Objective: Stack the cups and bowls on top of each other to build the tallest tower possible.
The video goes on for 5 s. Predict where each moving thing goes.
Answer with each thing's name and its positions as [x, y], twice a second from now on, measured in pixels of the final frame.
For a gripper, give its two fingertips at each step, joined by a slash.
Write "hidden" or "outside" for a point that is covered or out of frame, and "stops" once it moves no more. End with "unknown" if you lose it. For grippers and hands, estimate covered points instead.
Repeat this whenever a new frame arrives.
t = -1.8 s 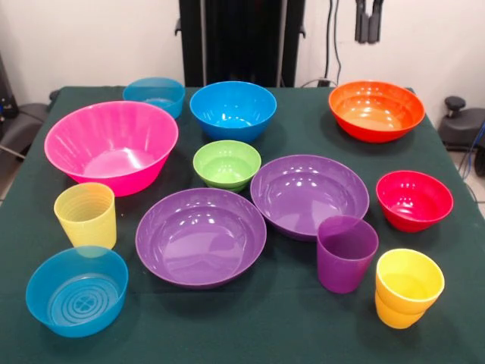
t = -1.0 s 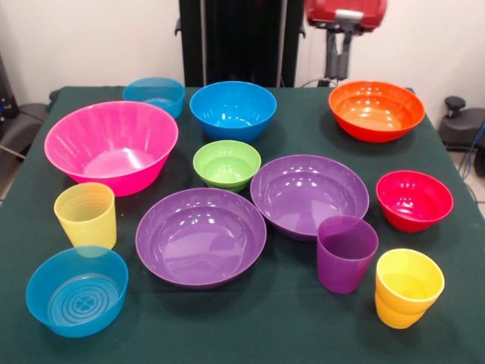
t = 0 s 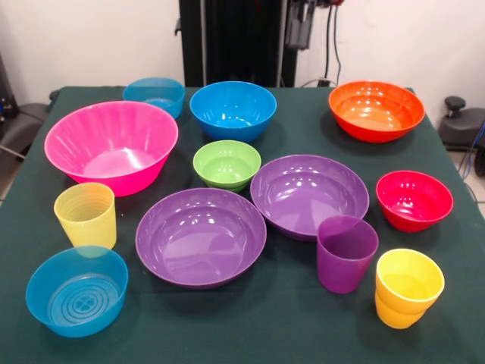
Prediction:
gripper: [303, 45]/[303, 45] [331, 21]/[324, 20] [356, 18]/[322, 14] [343, 24]/[310, 20] [330, 45]/[299, 41] [332, 54]/[302, 50] [323, 85]/[294, 82] [312, 107]/[285, 104] [302, 104]/[275, 100] [292, 93]/[265, 88] [262, 124]/[237, 119]

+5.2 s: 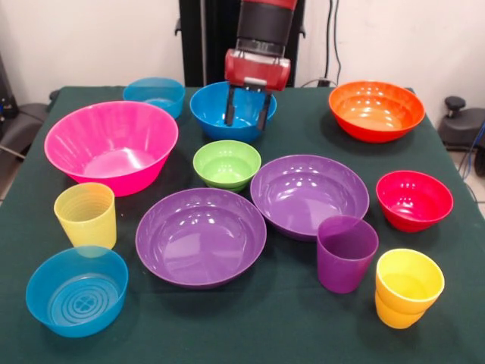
opaque blue bowl: [233, 111] [228, 107] [228, 107] [224, 108] [224, 111] [225, 112] [233, 102] [235, 96] [239, 86] [255, 74] [259, 71]
gripper: [259, 130]/[235, 126] [269, 126]/[247, 124] [271, 127]/[253, 125] [264, 125]/[260, 125] [263, 125]/[261, 125] [267, 117]/[267, 117] [277, 107]/[277, 107] [279, 98]/[279, 98] [289, 86]/[289, 86] [303, 76]/[303, 76] [306, 73]/[306, 73]

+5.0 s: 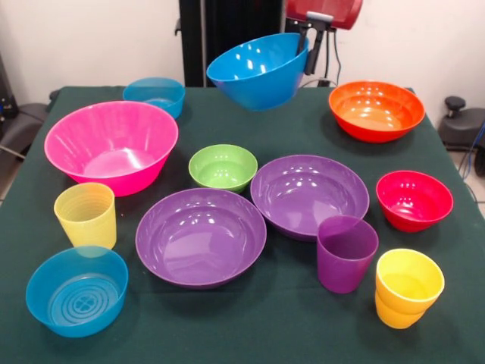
opaque blue bowl: [259, 71] [268, 74] [289, 101] [295, 135] [297, 154] [303, 155] [306, 151] [313, 154] [323, 158] [324, 158] [328, 159]
gripper: [306, 73]/[306, 73] [318, 74]/[318, 74] [342, 92]/[342, 92] [344, 138]/[344, 138] [346, 163]/[346, 163] [355, 162]/[355, 162] [354, 163]/[354, 163] [357, 172]/[357, 172] [365, 177]/[365, 177] [366, 177]/[366, 177] [371, 179]/[371, 179]

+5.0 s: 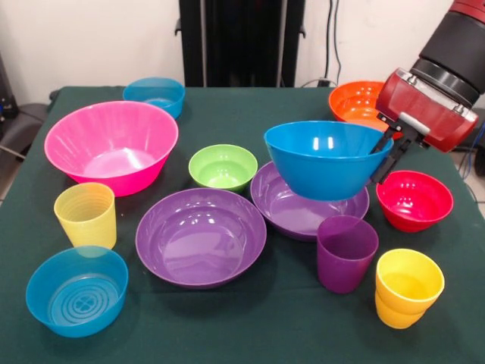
opaque blue bowl: [328, 159] [339, 168] [342, 169] [346, 178] [355, 193] [360, 202] [361, 204] [361, 205] [359, 207] [369, 211] [380, 211]
translucent purple cup: [346, 254] [346, 254] [346, 254] [346, 254] [346, 258] [348, 265] [348, 267] [348, 267] [349, 271] [354, 277] [355, 278]
bright yellow cup: [408, 288] [408, 288] [408, 288] [408, 288] [408, 288] [409, 289] [409, 289] [409, 289] [410, 291] [414, 295] [415, 296]
gripper: [371, 179]/[371, 179] [385, 187]/[385, 187] [386, 187]/[386, 187] [391, 197]/[391, 197] [403, 223]/[403, 223] [410, 233]/[410, 233] [411, 234]/[411, 234] [410, 234]/[410, 234] [408, 234]/[408, 234] [415, 231]/[415, 231] [428, 228]/[428, 228]

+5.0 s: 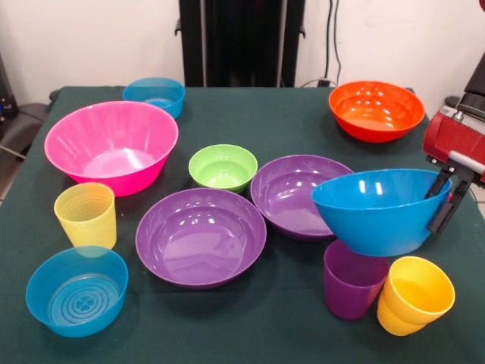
opaque blue bowl: [380, 211] [379, 210] [383, 200] [368, 174] [350, 154] [356, 162] [374, 170] [376, 182] [354, 197] [333, 207] [327, 208]
gripper: [428, 228]/[428, 228] [428, 229]/[428, 229] [423, 213]/[423, 213] [403, 183]/[403, 183] [381, 165]/[381, 165] [397, 173]/[397, 173] [427, 181]/[427, 181] [432, 193]/[432, 193] [403, 215]/[403, 215] [375, 227]/[375, 227] [369, 228]/[369, 228]

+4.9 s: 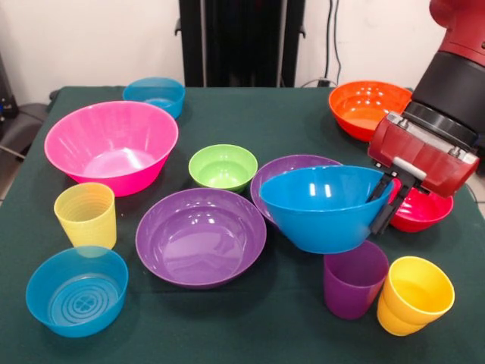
opaque blue bowl: [327, 208] [334, 206] [348, 207] [345, 219] [344, 228] [349, 229] [353, 230] [354, 220] [377, 234] [386, 244] [390, 250]
translucent purple cup: [355, 278] [355, 278] [354, 278] [352, 281] [353, 287] [356, 290] [355, 290] [349, 284] [339, 288] [337, 292] [336, 294]
bright yellow cup: [415, 296] [415, 296] [414, 296] [414, 295] [414, 295] [417, 297] [416, 297] [410, 297] [419, 308] hidden hidden
gripper: [369, 228]/[369, 228] [378, 227]/[378, 227] [396, 225]/[396, 225] [397, 239]/[397, 239] [399, 254]/[399, 254] [407, 254]/[407, 254] [415, 258]/[409, 255] [432, 268]/[396, 249] stops

